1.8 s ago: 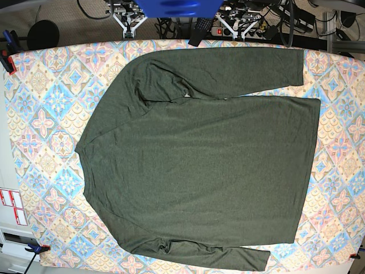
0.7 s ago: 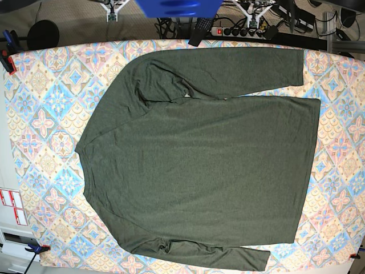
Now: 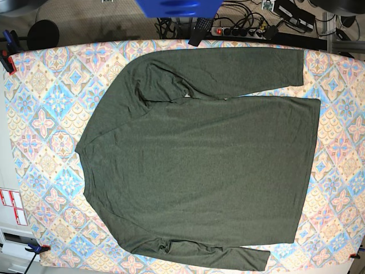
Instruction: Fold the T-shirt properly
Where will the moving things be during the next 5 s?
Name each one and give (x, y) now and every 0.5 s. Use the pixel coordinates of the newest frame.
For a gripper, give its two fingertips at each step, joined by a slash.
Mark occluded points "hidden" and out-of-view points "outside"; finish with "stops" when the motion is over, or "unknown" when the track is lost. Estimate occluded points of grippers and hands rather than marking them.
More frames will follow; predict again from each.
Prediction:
robot's left gripper: outside outside (276, 28)/(275, 28) (300, 55)/(290, 56) (304, 65)/(290, 71) (304, 59)/(290, 67) (283, 60)/(274, 63) (271, 60)/(270, 61) (276, 60)/(275, 61) stops
robot's right gripper: outside outside (77, 12)/(76, 12) (80, 24)/(79, 24) (91, 28)/(90, 28) (90, 36)/(90, 36) (91, 35)/(90, 35) (97, 41)/(96, 41) (119, 64)/(110, 65) (119, 76)/(109, 77) (119, 76)/(109, 76)

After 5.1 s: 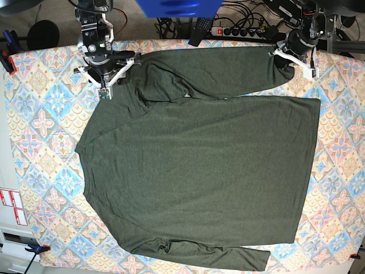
robot's left gripper: (276, 60)/(275, 60) (276, 60)/(275, 60) (285, 60)/(284, 60) (291, 61)/(290, 61) (288, 59)/(286, 59) (288, 59)/(286, 59) (288, 59)/(286, 59) (288, 59)/(286, 59) (291, 58)/(290, 59) (295, 71)/(294, 71) (316, 118)/(315, 118)
robot's right gripper: (120, 76)/(110, 76) (128, 94)/(119, 93) (101, 87)/(101, 87) (101, 86)/(97, 85) (108, 102)/(96, 99) (117, 106)/(105, 102) (122, 111)/(110, 106) (120, 108)/(119, 108) (106, 95)/(105, 95) (104, 89)/(103, 89) (102, 106)/(101, 105)

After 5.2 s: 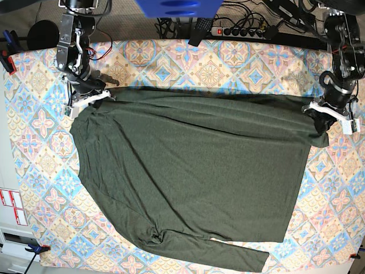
dark green long-sleeved T-shirt: (193, 167) (193, 168) (193, 168) (193, 168) (193, 168) (193, 168) (194, 165) (194, 154) (190, 147) (187, 163) (188, 166)
robot's left gripper: (317, 126)/(315, 127) (316, 118)/(315, 118) (316, 100)/(300, 107) (316, 98)/(299, 105) (316, 92)/(298, 99) (303, 104)/(288, 109) (295, 90)/(294, 90) (299, 63)/(297, 63) (312, 82)/(311, 82) (309, 113)/(307, 113) (310, 129)/(308, 130)
robot's right gripper: (103, 101)/(102, 100) (103, 108)/(102, 107) (103, 106)/(102, 106) (103, 106)/(102, 106) (103, 106)/(102, 106) (104, 106)/(103, 106) (104, 106)/(103, 105) (93, 82)/(92, 81) (84, 87)/(83, 86) (89, 118)/(88, 118) (92, 129)/(91, 129)

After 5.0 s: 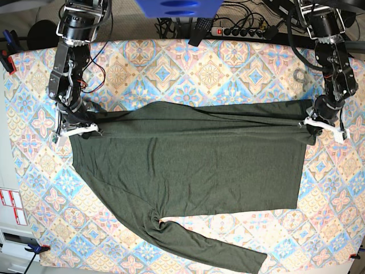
dark green long-sleeved T-shirt: (188, 166) (188, 166) (188, 166) (188, 166) (188, 166) (188, 166) (188, 166) (188, 156) (188, 144) (187, 132) (186, 124)
robot's left gripper: (310, 129)/(308, 130) (304, 124)/(297, 128) (310, 108)/(294, 115) (303, 100)/(288, 107) (294, 109)/(289, 112) (291, 109)/(290, 110) (291, 109)/(290, 110) (293, 103)/(292, 103) (301, 83)/(300, 83) (304, 65)/(303, 65) (305, 63)/(302, 63)
robot's right gripper: (92, 129)/(91, 129) (94, 129)/(93, 128) (97, 120)/(88, 113) (92, 116)/(83, 109) (93, 116)/(83, 109) (94, 121)/(85, 113) (91, 121)/(89, 119) (91, 110)/(91, 109) (87, 89)/(86, 88) (81, 66)/(80, 65) (80, 67)/(78, 65)

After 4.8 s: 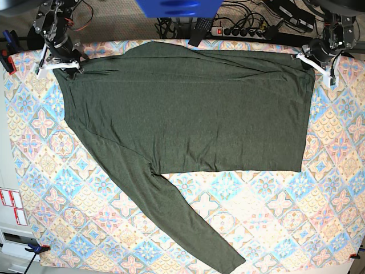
robot's left gripper: (304, 63)/(302, 63) (311, 62)/(296, 64) (327, 84)/(313, 88) (327, 125)/(312, 131) (312, 152)/(297, 157) (298, 156)/(283, 161) (287, 154)/(281, 155) (293, 150)/(292, 151) (304, 137)/(303, 137) (297, 124)/(296, 124) (295, 120)/(294, 120)
robot's right gripper: (79, 67)/(78, 66) (70, 62)/(64, 54) (62, 79)/(56, 71) (76, 114)/(69, 107) (93, 124)/(83, 120) (93, 125)/(82, 120) (93, 126)/(82, 122) (93, 126)/(82, 122) (104, 128)/(93, 126) (103, 145)/(91, 146) (100, 149)/(89, 152)

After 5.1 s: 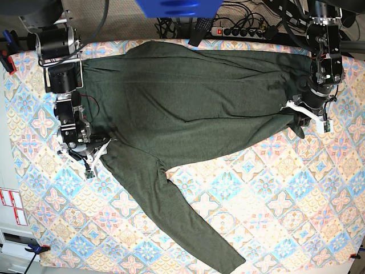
dark green long-sleeved T-shirt: (183, 118) (183, 118) (182, 116) (181, 108) (179, 103) (178, 100) stops
robot's left gripper: (294, 122)/(294, 122) (294, 121)/(293, 121) (293, 121)/(293, 122) (305, 116)/(304, 116) (309, 110)/(308, 110) (315, 103)/(314, 103) (304, 87)/(302, 87) (307, 93)/(288, 91) (305, 102)/(286, 104) (301, 104)/(283, 106) (301, 103)/(283, 106)
robot's right gripper: (100, 146)/(88, 149) (101, 145)/(100, 145) (90, 145)/(89, 145) (83, 120)/(83, 120) (78, 102)/(78, 102) (71, 91)/(70, 91) (72, 87)/(71, 87) (75, 101)/(64, 104) (99, 144)/(88, 149) (118, 142)/(108, 146) (128, 145)/(121, 148)

